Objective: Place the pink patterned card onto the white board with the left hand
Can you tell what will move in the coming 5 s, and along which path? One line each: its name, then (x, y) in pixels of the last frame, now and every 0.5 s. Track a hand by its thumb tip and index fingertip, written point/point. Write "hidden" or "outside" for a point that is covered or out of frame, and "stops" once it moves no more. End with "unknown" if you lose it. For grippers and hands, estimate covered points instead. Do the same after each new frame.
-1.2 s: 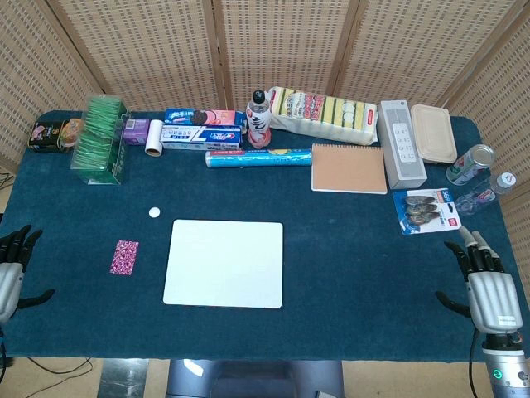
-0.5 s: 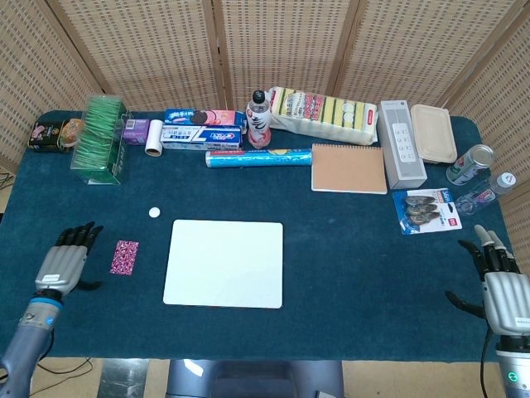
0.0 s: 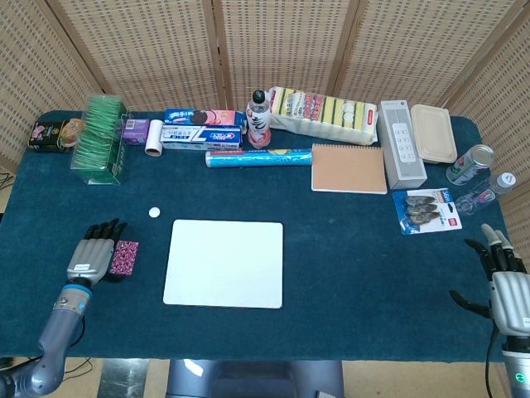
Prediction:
pink patterned card: (124, 258) (124, 258) (125, 256) (142, 250) (182, 249) (205, 251) stops
left robot hand: (124, 277)/(127, 223) (126, 276)/(130, 238) (128, 274)/(132, 238) (143, 269)/(151, 231) (183, 268)/(189, 230) (200, 268)/(206, 224) (173, 249)/(177, 199) (147, 225)/(149, 185) (148, 220)/(150, 190) (154, 221)/(157, 197) (156, 220)/(158, 201)
right robot hand: (450, 291)/(465, 240) (451, 292)/(466, 241) (451, 293)/(467, 241) (449, 294)/(462, 242) (449, 294)/(462, 242) (449, 295)/(461, 243) (447, 296)/(458, 243) stops

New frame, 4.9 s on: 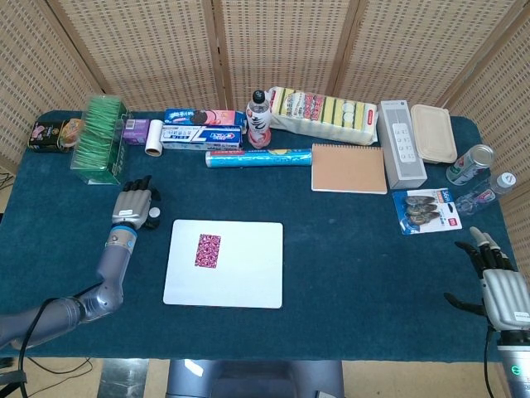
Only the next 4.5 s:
small white round magnet: (154, 212) (154, 212) (155, 211) (168, 218) (192, 240) (202, 247) (207, 248) stops
left robot hand: (156, 220)/(159, 200) (155, 219)/(156, 205) (155, 218)/(156, 204) (166, 226)/(169, 211) (191, 248)/(195, 233) (200, 254)/(205, 240) (206, 256)/(210, 239) (205, 253)/(212, 224) (168, 248)/(171, 197) (115, 248)/(109, 188)

